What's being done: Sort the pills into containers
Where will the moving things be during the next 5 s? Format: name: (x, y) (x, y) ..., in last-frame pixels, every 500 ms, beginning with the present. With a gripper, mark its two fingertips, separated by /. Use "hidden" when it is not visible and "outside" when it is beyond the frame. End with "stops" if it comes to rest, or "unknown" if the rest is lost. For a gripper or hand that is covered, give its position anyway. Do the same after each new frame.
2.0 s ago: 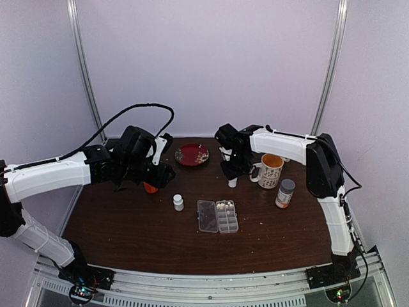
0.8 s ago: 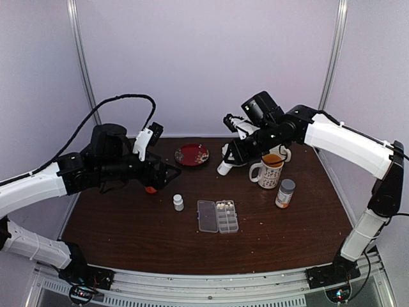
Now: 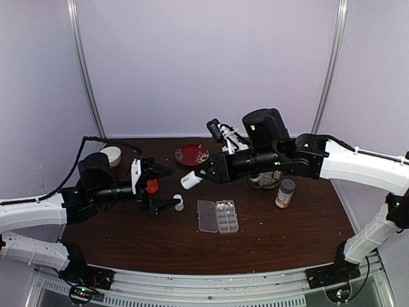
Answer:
small white pill bottle: (190, 180) (184, 177) (184, 176) (184, 175) (185, 171) (186, 171) (188, 175) (189, 178) (189, 179) (193, 183) (198, 188)
white bottle cap: (201, 175) (195, 172) (195, 171) (195, 171) (197, 167) (198, 167) (199, 171) (200, 174) (201, 175) (205, 180) (210, 185)
robot's left gripper: (174, 171)/(179, 200) (177, 165)/(184, 192) (178, 163)/(184, 185) (180, 161)/(186, 184) (182, 165)/(186, 179) (185, 168)/(187, 178) (187, 172)/(188, 182) (188, 175)/(189, 185) (188, 176)/(189, 187) (191, 181)/(192, 191) (196, 186)/(196, 195)
robot's right gripper: (197, 172)/(203, 171) (191, 167)/(197, 166) (191, 170)/(196, 169) (191, 169)/(197, 168) (193, 166)/(198, 165) (191, 168)/(202, 166) (193, 168)/(205, 166) (194, 174)/(208, 171) (196, 176)/(203, 175) (200, 185)/(203, 179) (207, 192)/(204, 181)

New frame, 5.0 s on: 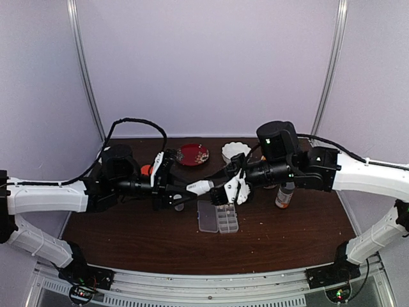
small white pill bottle: (198, 188) (196, 175) (194, 175) (193, 176) (194, 178) (195, 179) (201, 186) (200, 188) (201, 189) (207, 201) (216, 206)
white bottle cap: (210, 185) (207, 171) (204, 170) (204, 173) (205, 175) (207, 176) (215, 184) (224, 187) (238, 187) (244, 189) (247, 205)
robot's left gripper: (196, 187)/(196, 195) (192, 173)/(193, 182) (190, 172)/(192, 183) (191, 173)/(192, 184) (192, 175)/(193, 186) (193, 176)/(194, 187) (200, 183)/(200, 193) (195, 186)/(194, 195) (197, 189)/(198, 197) (203, 204)/(205, 211) (212, 205)/(215, 211)
robot's right gripper: (208, 192)/(204, 181) (218, 206)/(210, 163) (205, 161)/(216, 149) (202, 175)/(212, 174) (201, 175)/(206, 174) (204, 181)/(204, 173) (215, 189)/(210, 180) (219, 187)/(215, 177) (238, 190)/(239, 180) (238, 200)/(242, 196) (244, 206)/(250, 205)

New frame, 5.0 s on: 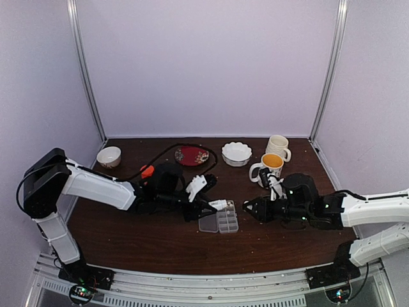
small white pill bottle: (216, 206) (219, 210) stops
white bottle cap: (247, 205) (249, 206) (253, 204) (254, 204) (255, 205) (257, 205) stops
robot's left gripper: (212, 205)/(215, 211) (218, 210)/(221, 216) (218, 209)/(221, 216) (220, 210)/(223, 217) (219, 210)/(221, 217) (218, 209)/(221, 216) (217, 211)/(220, 217) (216, 211)/(219, 217) (217, 213)/(219, 219) (216, 210)/(219, 217) (217, 209)/(220, 216)
robot's right gripper: (244, 206)/(250, 205) (245, 206)/(250, 206) (250, 203)/(255, 203) (251, 203)/(256, 204) (252, 204)/(257, 205) (254, 205)/(259, 205) (255, 204)/(260, 204) (254, 205)/(259, 206) stops

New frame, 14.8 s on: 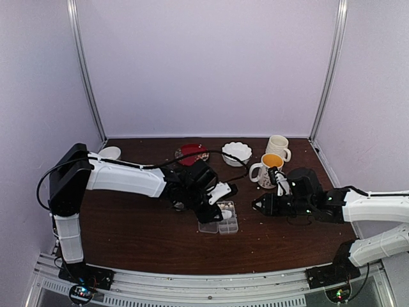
small white pill bottle: (222, 214) (222, 214) (221, 215) (217, 216) stops
robot's left gripper: (217, 213)/(221, 219) (218, 213)/(221, 220) (218, 215)/(222, 221) (211, 215)/(214, 221) stops

